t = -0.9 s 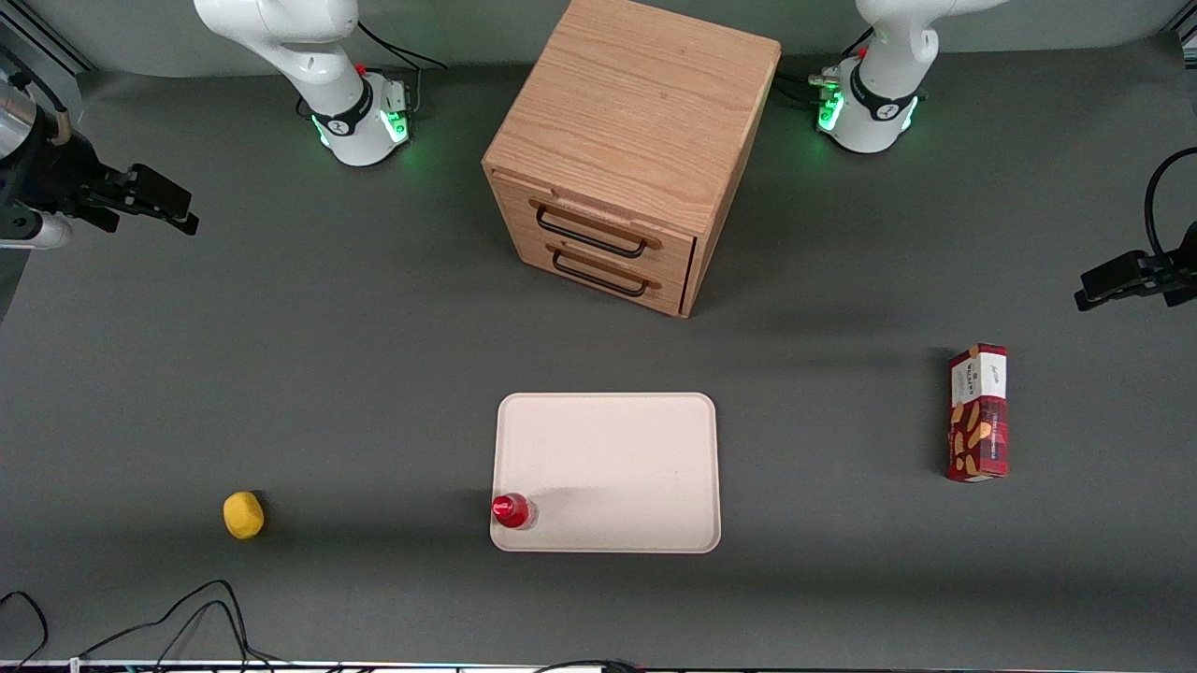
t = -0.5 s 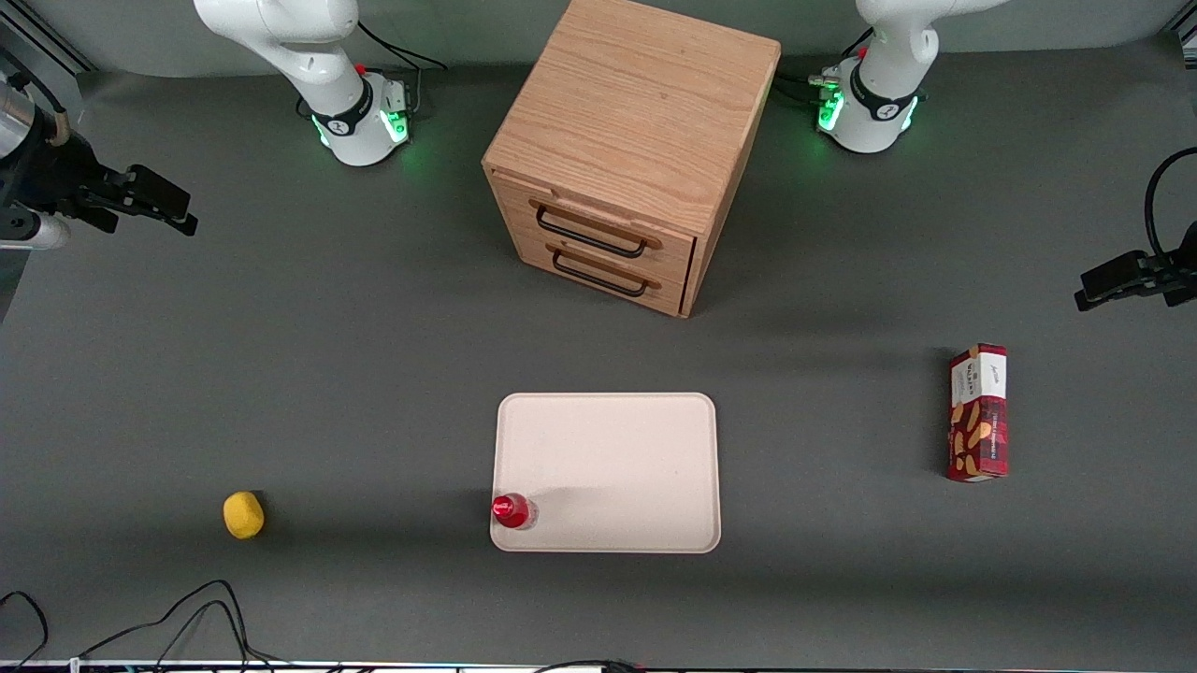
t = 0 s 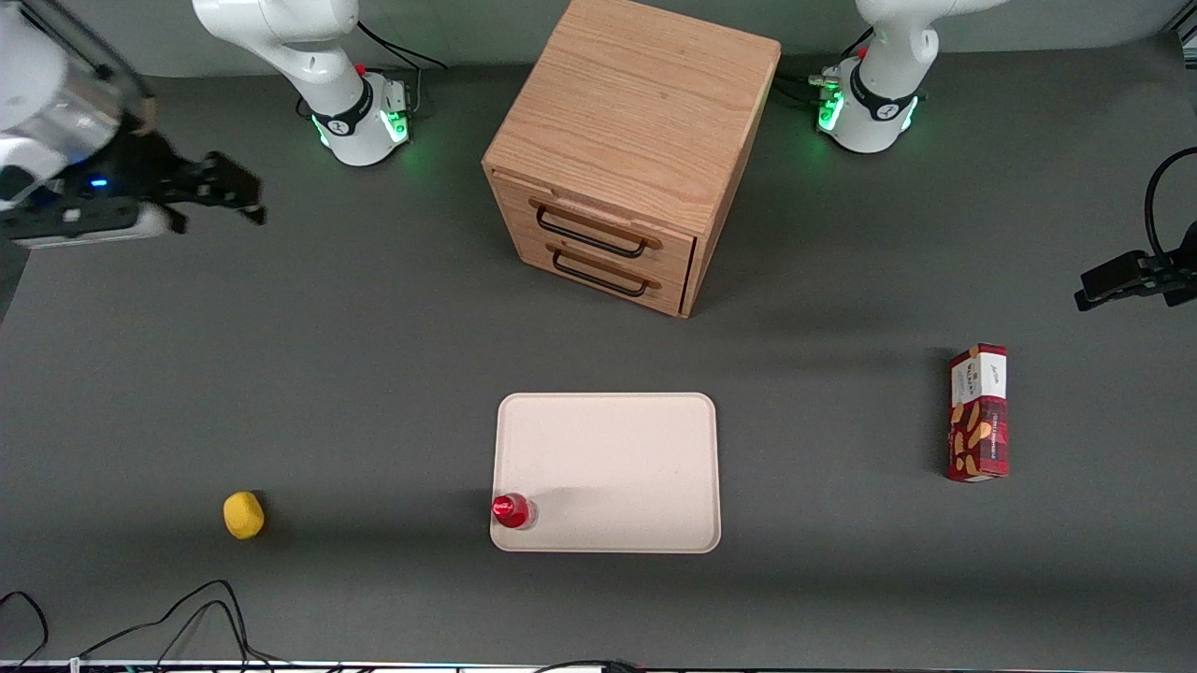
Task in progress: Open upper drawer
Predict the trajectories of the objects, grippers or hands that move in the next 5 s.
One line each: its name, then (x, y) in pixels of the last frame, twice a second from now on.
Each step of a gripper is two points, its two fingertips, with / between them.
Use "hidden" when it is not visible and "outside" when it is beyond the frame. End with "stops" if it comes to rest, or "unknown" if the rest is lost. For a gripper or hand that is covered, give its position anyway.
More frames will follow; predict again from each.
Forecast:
wooden upper drawer with black handle: (628, 144) (628, 144) (628, 144) (628, 144) (628, 144) (628, 144) (628, 144) (627, 146) (625, 151) (620, 161) (610, 183)
left gripper: (262, 219)/(256, 187) (396, 194)/(386, 167) (529, 169)/(516, 146) (568, 201)/(548, 185) (596, 228)/(572, 216) (596, 234)/(577, 222) (595, 240)/(582, 227) (594, 246)/(585, 233) (591, 252)/(583, 239) (586, 262)/(579, 249) (576, 285)/(569, 272)

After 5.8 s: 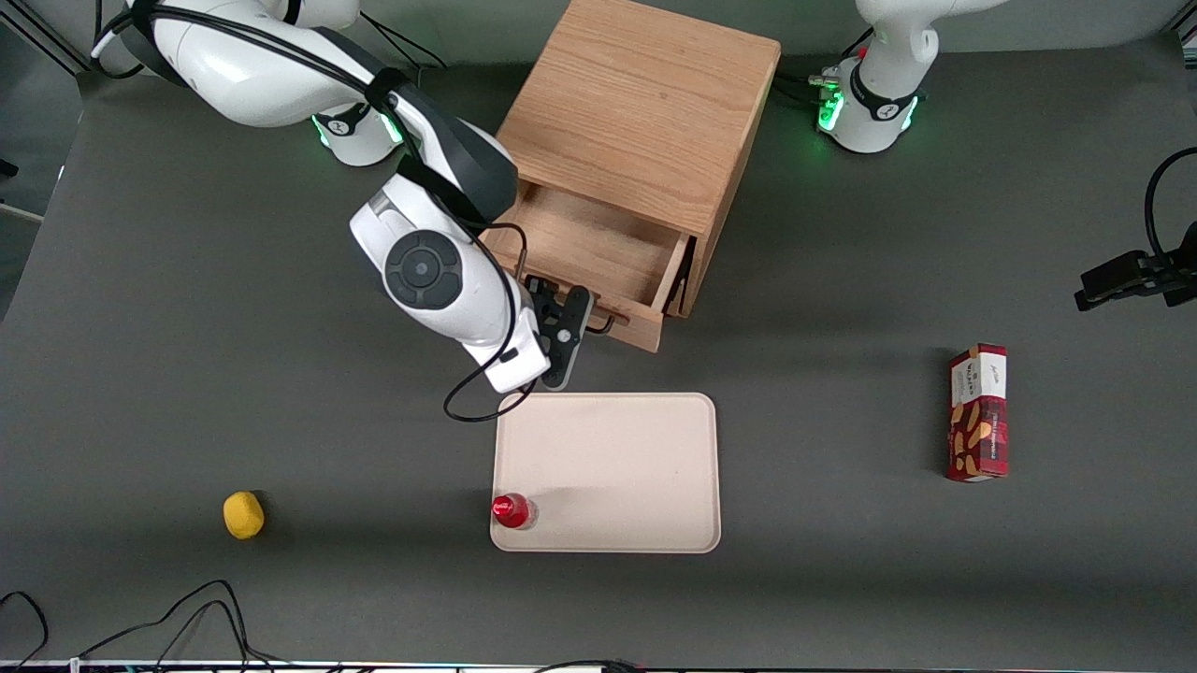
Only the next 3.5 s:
wooden upper drawer with black handle: (593, 221) (585, 239) (577, 257) (570, 273) (565, 284) stops
left gripper: (559, 323)/(552, 310) (548, 342)/(540, 328) (536, 360)/(528, 345) (526, 375)/(518, 360) (520, 387)/(511, 369) (445, 391)/(456, 366) (342, 392)/(381, 358) (239, 392)/(307, 350)

